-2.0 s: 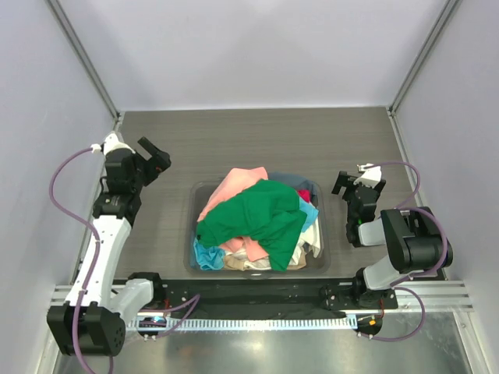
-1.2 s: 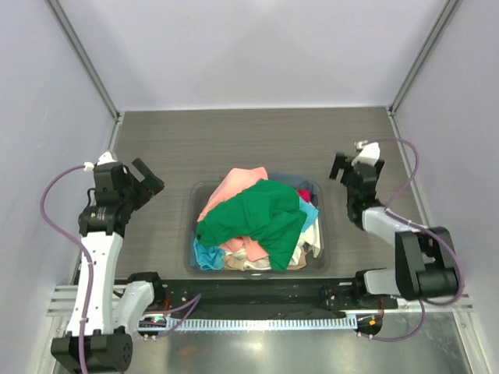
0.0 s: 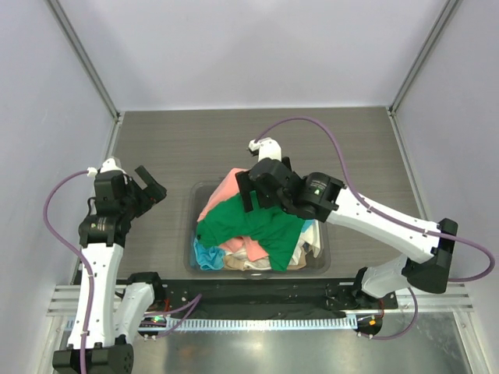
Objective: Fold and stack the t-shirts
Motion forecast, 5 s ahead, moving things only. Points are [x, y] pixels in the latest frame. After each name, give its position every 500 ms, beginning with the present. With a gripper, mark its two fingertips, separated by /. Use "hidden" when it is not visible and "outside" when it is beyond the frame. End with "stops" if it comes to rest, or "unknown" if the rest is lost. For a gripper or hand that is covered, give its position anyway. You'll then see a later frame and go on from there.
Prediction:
green t-shirt: [259, 217] [265, 208] [308, 171] [378, 193] [345, 195] [322, 203] [304, 217] [294, 224] [294, 224] [291, 220] [268, 208]
clear plastic bin of clothes: [257, 226] [257, 226] [257, 226] [248, 218] [199, 174] [166, 154] [154, 152] [148, 150] stops
robot's left gripper: [142, 204]/[164, 189] [142, 204]/[164, 189] [172, 210]/[194, 201] [196, 218]/[198, 218] [153, 202]/[155, 200] [120, 190]/[121, 187] [114, 199]/[117, 177] [159, 189]/[174, 174] [255, 238]/[278, 240] [264, 235]/[264, 235] [210, 180]/[226, 174]
robot's right gripper: [244, 197]/[273, 187] [254, 193]/[254, 193] [357, 102]/[357, 102] [374, 132]/[374, 132] [362, 142]/[362, 142] [314, 161]/[314, 161] [272, 187]/[301, 179] [320, 186]/[347, 195] [333, 213]/[350, 229] [337, 223]/[338, 223] [344, 186]/[355, 194]

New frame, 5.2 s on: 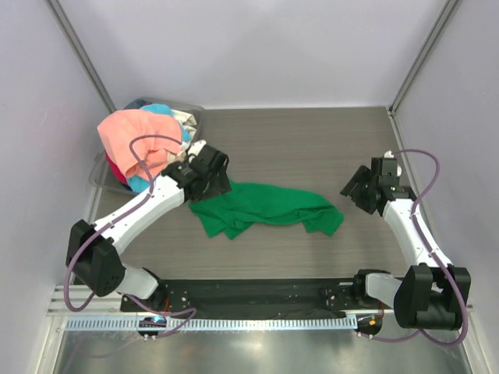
robot's left gripper: [205, 196]/[226, 189] [193, 238]/[213, 230] [210, 234]/[216, 230] [216, 226]/[216, 226] [216, 226]/[216, 226] [216, 226]/[216, 226] [216, 226]/[216, 226] [210, 228]/[210, 228] [182, 176]/[182, 176] [128, 129]/[128, 129] [210, 101]/[213, 99]
robot's right gripper: [342, 193]/[356, 204] [337, 211]/[347, 219] [336, 212]/[344, 218] [339, 216]/[347, 222] [340, 209]/[346, 213] [340, 210]/[345, 214] [339, 213]/[342, 215] [339, 209]/[339, 209] [382, 155]/[382, 155] [452, 162]/[452, 162] [378, 137]/[378, 137]

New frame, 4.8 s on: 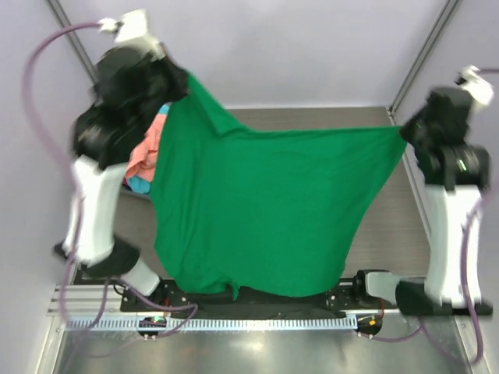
green t-shirt: [258, 196] [264, 208] [270, 220] [273, 217] [284, 201] [287, 196] [287, 196] [287, 196] [287, 195] [287, 193] [286, 180]
robot's left gripper: [186, 71]/[187, 71] [206, 141]/[220, 134] [218, 149]/[235, 145] [227, 166]/[240, 163] [219, 136]/[233, 129] [230, 154]/[249, 152] [233, 276]/[254, 282] [250, 289]/[265, 292] [253, 277]/[253, 277] [250, 268]/[250, 268] [229, 227]/[229, 227]
robot's right gripper: [412, 124]/[412, 124] [353, 141]/[370, 149] [339, 160]/[358, 170] [334, 163]/[350, 173] [338, 132]/[353, 143] [351, 117]/[371, 132] [363, 181]/[383, 201] [372, 184]/[390, 206] [376, 209]/[390, 232] [380, 217]/[380, 217] [382, 204]/[382, 204]

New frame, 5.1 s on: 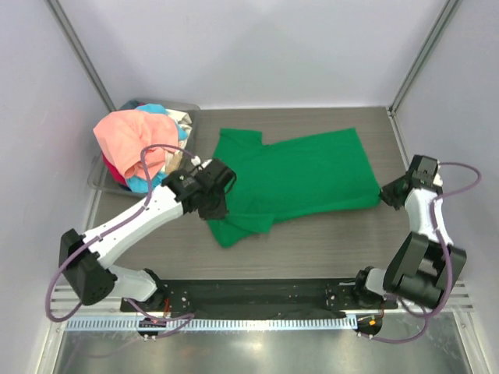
green t-shirt: [285, 178] [285, 176] [285, 176] [285, 176] [285, 176] [285, 176] [285, 176] [285, 176] [284, 190] [283, 204] [283, 204]
robot's left gripper: [222, 217]/[222, 217] [216, 184]/[216, 184] [199, 172]/[216, 167] [219, 208]/[231, 206] [226, 216]/[236, 214] [218, 219]/[233, 215] [209, 229]/[225, 224] [218, 224]/[218, 224] [205, 231]/[205, 231] [192, 243]/[209, 235] [208, 159]/[222, 153]
robot's right gripper: [381, 196]/[381, 196] [367, 179]/[367, 179] [364, 138]/[377, 151] [350, 169]/[362, 181] [348, 158]/[360, 169] [363, 142]/[373, 154] [375, 183]/[382, 196] [374, 186]/[374, 186] [378, 209]/[378, 209] [377, 208]/[388, 230] [365, 184]/[379, 203]

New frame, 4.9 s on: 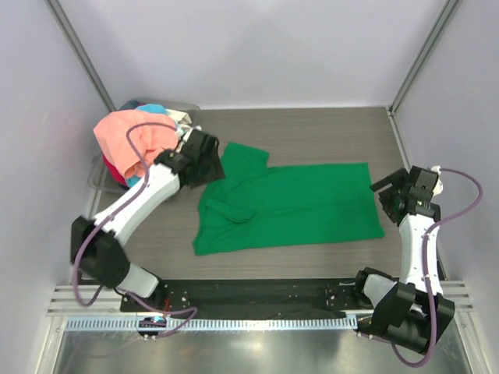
green t-shirt: [283, 204] [283, 204] [283, 204] [283, 204] [283, 204] [283, 204] [283, 205] [288, 207] [290, 216] [289, 221] [288, 221]
robot's left gripper: [204, 182]/[221, 176] [219, 140]/[232, 137] [225, 147]/[238, 143] [236, 145]/[236, 145] [235, 144]/[235, 144] [234, 150]/[234, 150] [230, 147]/[230, 147] [222, 166]/[222, 166] [218, 200]/[218, 200] [209, 215]/[209, 215] [208, 241]/[220, 240]
robot's right gripper: [372, 187]/[384, 207] [353, 180]/[368, 196] [349, 179]/[365, 194] [354, 164]/[370, 180] [362, 156]/[375, 166] [360, 162]/[365, 166] [360, 165]/[360, 165] [363, 164]/[363, 164] [374, 172]/[374, 172] [372, 185]/[372, 185] [364, 175]/[382, 189]

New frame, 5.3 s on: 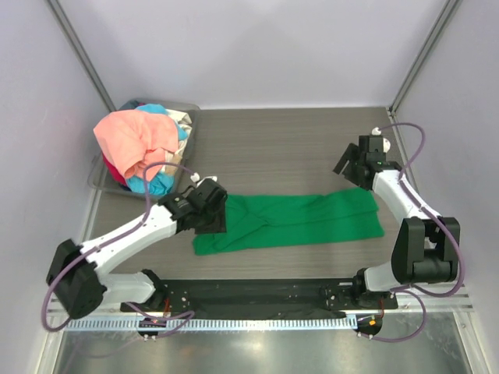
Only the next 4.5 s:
green t-shirt: [288, 221] [285, 220] [277, 211] [278, 210] [278, 210] [278, 207] [292, 184] stops
robot's left gripper: [212, 230]/[224, 229] [226, 212]/[233, 211] [255, 150]/[265, 148] [216, 118]/[235, 115] [175, 195]/[195, 191] [168, 205]/[188, 201] [170, 206]/[190, 202] [203, 210]/[222, 209] [254, 240]/[271, 242] [276, 244]/[278, 244]
robot's right gripper: [338, 171]/[356, 182] [323, 203]/[339, 214] [273, 238]/[291, 246] [254, 160]/[279, 162] [261, 150]/[281, 148] [258, 154]/[258, 154] [311, 130]/[311, 130] [297, 126]/[315, 135] [320, 162]/[341, 172] [312, 215]/[332, 225]

